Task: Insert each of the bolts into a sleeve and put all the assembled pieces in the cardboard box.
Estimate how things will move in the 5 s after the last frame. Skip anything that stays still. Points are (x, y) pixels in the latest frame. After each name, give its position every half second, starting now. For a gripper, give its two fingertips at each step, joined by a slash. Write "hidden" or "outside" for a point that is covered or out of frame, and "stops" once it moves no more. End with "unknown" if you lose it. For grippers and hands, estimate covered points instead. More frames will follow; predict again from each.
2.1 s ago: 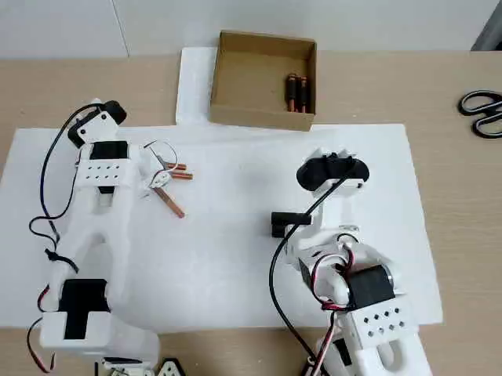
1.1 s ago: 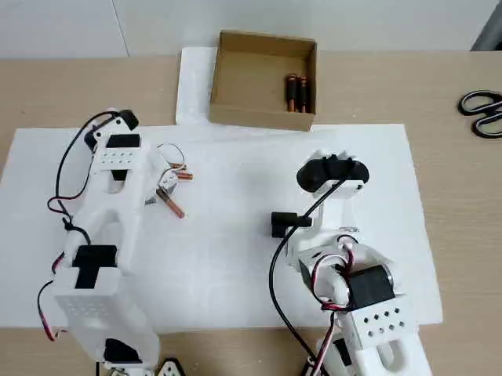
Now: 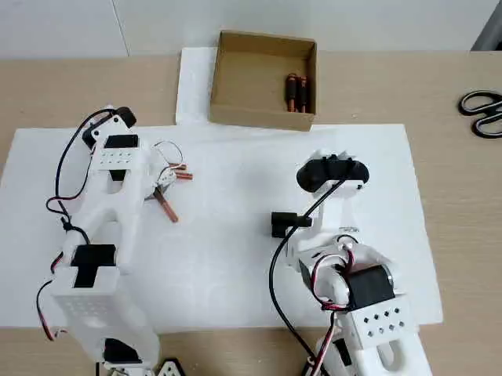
copper bolt: (165, 204) (165, 204) (166, 198) (175, 166) (168, 142) (143, 152) (145, 211) (150, 202) (170, 205) (191, 207) (208, 209)
black sleeve: (299, 221) (299, 221) (301, 222) (311, 226) (320, 239) (323, 242) (319, 235) (278, 237) (262, 238) (247, 238) (233, 239)
left gripper: (153, 197)/(162, 193) (153, 197)/(162, 192) (155, 189)/(164, 185) (164, 153)/(174, 149) (154, 119)/(164, 115) (123, 130)/(140, 123) (127, 193)/(144, 186) (131, 188)/(147, 179) (152, 190)/(170, 183) (174, 192)/(193, 187) (192, 193)/(213, 189)
right gripper: (302, 225)/(309, 215) (302, 225)/(309, 215) (302, 226)/(311, 217) (302, 230)/(320, 223) (308, 241)/(331, 237) (310, 244)/(333, 240) (305, 237)/(328, 232) (267, 240)/(288, 232) (251, 242)/(271, 231) (235, 244)/(255, 231) (221, 246)/(241, 231)

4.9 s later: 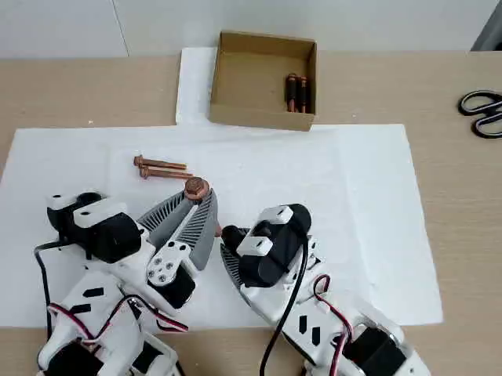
copper bolt: (207, 209) (213, 208) (218, 211) (225, 218) (230, 226) (233, 230) (234, 240) (234, 241) (238, 238) (289, 205) (312, 187)
black sleeve: (234, 239) (230, 241) (234, 240) (238, 239) (239, 239) (239, 238) hidden hidden (239, 239) (287, 211) (312, 185)
left gripper: (191, 193)/(212, 190) (196, 191)/(217, 186) (202, 195)/(223, 191) (210, 202)/(230, 200) (216, 211)/(236, 210) (220, 212)/(240, 213) (224, 211)/(251, 217) (224, 205)/(253, 212) (215, 166)/(246, 169) (176, 122)/(205, 115) (180, 128)/(209, 122)
right gripper: (222, 245)/(242, 230) (218, 248)/(238, 232) (222, 247)/(241, 229) (226, 246)/(244, 227) (229, 245)/(246, 225) (229, 245)/(246, 225) (229, 245)/(246, 227) (227, 247)/(245, 228) (226, 243)/(246, 227) (277, 209)/(297, 201) (302, 186)/(320, 183)

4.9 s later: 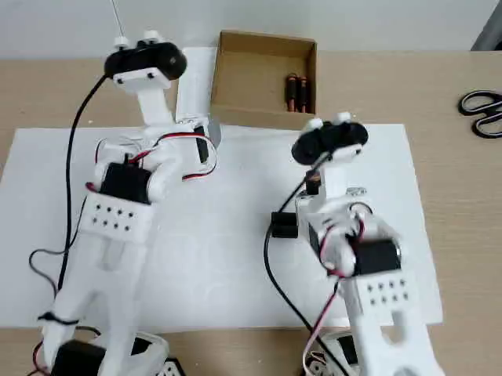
copper bolt: (314, 190) (305, 173) (295, 134) (283, 102) (266, 96) (263, 96) hidden hidden hidden (280, 91) (280, 91)
black sleeve: (314, 189) (304, 171) hidden hidden hidden hidden hidden hidden hidden (280, 94) (280, 94)
left gripper: (185, 125)/(213, 120) (161, 136)/(190, 132) (161, 135)/(190, 132) (161, 135)/(190, 131) (158, 137)/(187, 133) (152, 136)/(182, 132) (152, 137)/(182, 132) (152, 137)/(182, 133) (152, 139)/(182, 134) (153, 143)/(183, 138) (153, 146)/(182, 142)
right gripper: (304, 190)/(322, 186) (296, 170)/(313, 167) (286, 134)/(302, 130) (275, 104)/(290, 99) (259, 99)/(273, 93) (256, 99)/(275, 91) (260, 101)/(285, 92) (270, 103)/(295, 96) (279, 112)/(305, 105) (289, 156)/(312, 148) (290, 181)/(302, 167)

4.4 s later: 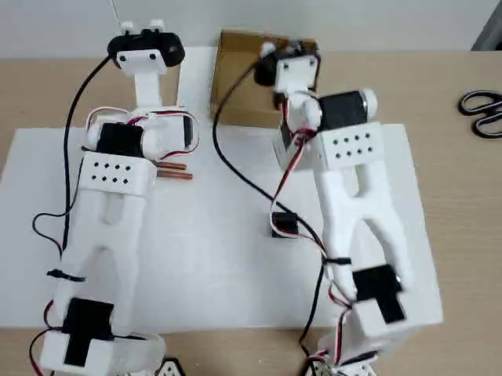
left gripper: (153, 142)/(183, 137) (153, 145)/(182, 142) (153, 149)/(182, 146) (153, 152)/(182, 150) stops
right gripper: (289, 150)/(314, 144) (289, 176)/(304, 163) (290, 202)/(295, 182) (290, 224)/(287, 199) (285, 231)/(282, 206) (279, 235)/(278, 210) (280, 237)/(278, 213) (282, 238)/(279, 216) (283, 237)/(281, 218) (283, 235)/(281, 219) (277, 226)/(276, 212)

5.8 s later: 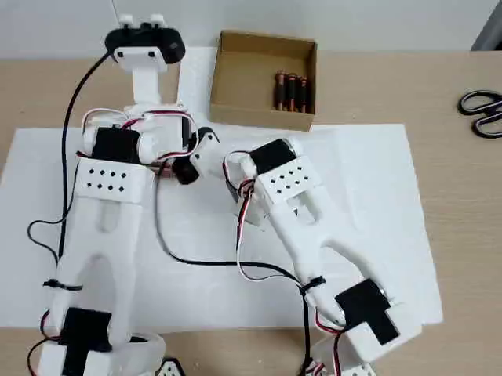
black sleeve: hidden hidden hidden hidden hidden (320, 210) (330, 201) stops
left gripper: (150, 139)/(180, 137) (152, 148)/(181, 144) (118, 89)/(147, 85) (99, 130)/(128, 123) (125, 161)/(152, 155) (133, 175)/(155, 162) (150, 185)/(168, 167) (150, 187)/(165, 167) (145, 187)/(158, 166) (142, 187)/(153, 165) (140, 187)/(149, 165)
right gripper: (257, 201)/(266, 189) (285, 181)/(300, 172) (281, 195)/(295, 186) (313, 177)/(330, 170) (321, 200)/(338, 192) (318, 214)/(336, 206) (326, 208)/(343, 200) stops

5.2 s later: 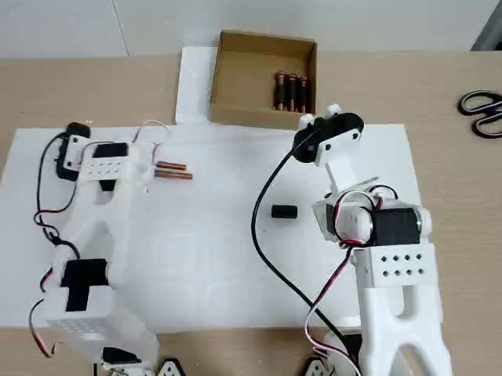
copper bolt: (166, 174) (166, 176) (167, 173) (170, 172) (172, 169) (166, 173) (166, 184) (167, 183) (163, 173) (157, 154) (151, 172)
black sleeve: (332, 202) (332, 202) (332, 202) (332, 202) (332, 202) (332, 202) hidden hidden hidden (317, 232) hidden
left gripper: (139, 186)/(147, 164) (143, 190)/(150, 168) (147, 180)/(151, 168) (151, 174)/(155, 165) (154, 168)/(158, 160) (152, 165)/(159, 159) (160, 170)/(169, 168) (165, 167)/(174, 169) (161, 156)/(171, 158) (152, 133)/(163, 133) (144, 143)/(156, 142)
right gripper: (326, 208)/(344, 201) (326, 208)/(344, 201) (326, 208)/(344, 201) (326, 208)/(344, 201) (326, 208)/(344, 201) (326, 208)/(344, 201) (326, 213)/(343, 205) (324, 219)/(341, 210) (319, 226)/(336, 215) (309, 237)/(327, 223) (308, 237)/(326, 222)

